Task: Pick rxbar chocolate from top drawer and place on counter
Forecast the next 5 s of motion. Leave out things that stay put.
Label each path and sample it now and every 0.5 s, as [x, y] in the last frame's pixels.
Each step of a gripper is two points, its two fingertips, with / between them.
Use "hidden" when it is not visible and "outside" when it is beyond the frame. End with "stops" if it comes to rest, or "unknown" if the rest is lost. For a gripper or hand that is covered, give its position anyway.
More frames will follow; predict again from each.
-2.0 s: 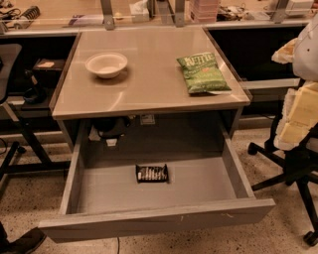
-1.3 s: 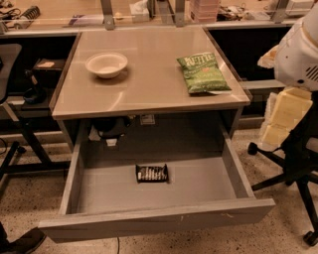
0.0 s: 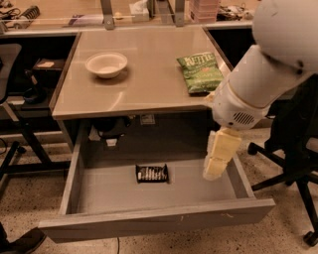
gripper with yellow fingers: [210, 178]/[205, 101] [192, 182]/[188, 113] [191, 182]/[188, 114] [177, 183]/[183, 120] [170, 185]/[178, 125] [163, 189]/[171, 131] [151, 192]/[160, 137] [151, 193]/[159, 138] [148, 195]/[157, 141] [148, 193]/[158, 140] [151, 194]/[161, 143]

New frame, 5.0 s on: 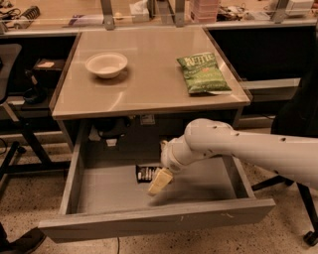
black rxbar chocolate bar: [152, 174] [152, 174] [152, 174] [153, 172] [154, 172] [154, 169] [157, 165] [162, 165] [167, 164] [171, 155] [174, 143]
gripper with yellow fingers: [151, 194]/[161, 143] [153, 196]/[163, 145] [153, 191]/[162, 150] [153, 181]/[158, 159] [153, 178]/[156, 162] [153, 174]/[155, 162] [154, 167]/[156, 160] [158, 164]/[160, 157] [162, 160]/[164, 154] [166, 151]/[167, 146] [167, 138]/[170, 133]

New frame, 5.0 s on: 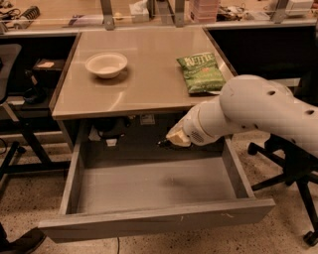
black rxbar chocolate bar: [174, 143] [176, 132] [179, 121] [179, 106] [179, 92] [177, 83] [171, 83] [162, 80] [153, 78] [147, 77] [147, 79]
gripper with yellow fingers: [167, 138]/[170, 133] [168, 126]/[171, 121] [169, 114]/[172, 110] [170, 99]/[173, 96] [171, 85]/[173, 82] [170, 76]/[172, 72] [165, 77]/[167, 72] [156, 78]/[158, 73] [147, 77]/[149, 72] [141, 76]/[143, 71] [139, 80]/[144, 70]

